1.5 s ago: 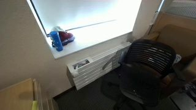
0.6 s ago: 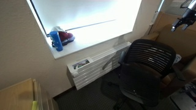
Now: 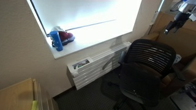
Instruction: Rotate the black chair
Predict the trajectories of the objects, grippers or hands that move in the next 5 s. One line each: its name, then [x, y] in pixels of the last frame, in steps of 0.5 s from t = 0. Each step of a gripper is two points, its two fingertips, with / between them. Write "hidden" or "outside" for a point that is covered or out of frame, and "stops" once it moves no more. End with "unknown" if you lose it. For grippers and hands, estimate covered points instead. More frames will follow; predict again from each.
gripper: [173, 32]/[166, 33] [174, 35]/[168, 38] [167, 33]/[160, 35] [161, 32]/[155, 34] [157, 35]/[152, 36] [155, 37]/[151, 38] [156, 39]/[154, 40] [158, 36]/[156, 40] [158, 36]/[156, 40] [159, 37]/[157, 41] [159, 39]/[157, 42]

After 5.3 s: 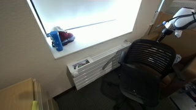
gripper: [159, 40]/[157, 43] [158, 41]/[156, 44] [157, 42]/[156, 44] [157, 41]/[156, 42] [155, 40]/[155, 42] [144, 43]/[145, 44] [143, 37]/[144, 41] [146, 33]/[145, 39] [151, 34]/[151, 39] [158, 34]/[160, 37] [155, 38]/[157, 41]

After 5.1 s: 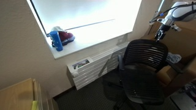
black office chair: [143, 73] [143, 73] [143, 73] [143, 73] [143, 73] [143, 73] [143, 73] [143, 73] [142, 75] [141, 77] [141, 78]
gripper: [155, 39]/[157, 42] [155, 41]/[157, 44] [154, 41]/[156, 44] [153, 35]/[153, 40] [153, 37]/[154, 41] [152, 39]/[153, 43] [152, 42]/[152, 45] [151, 42]/[151, 43] [147, 41]/[148, 43] [137, 43]/[139, 44] [137, 42]/[141, 45]

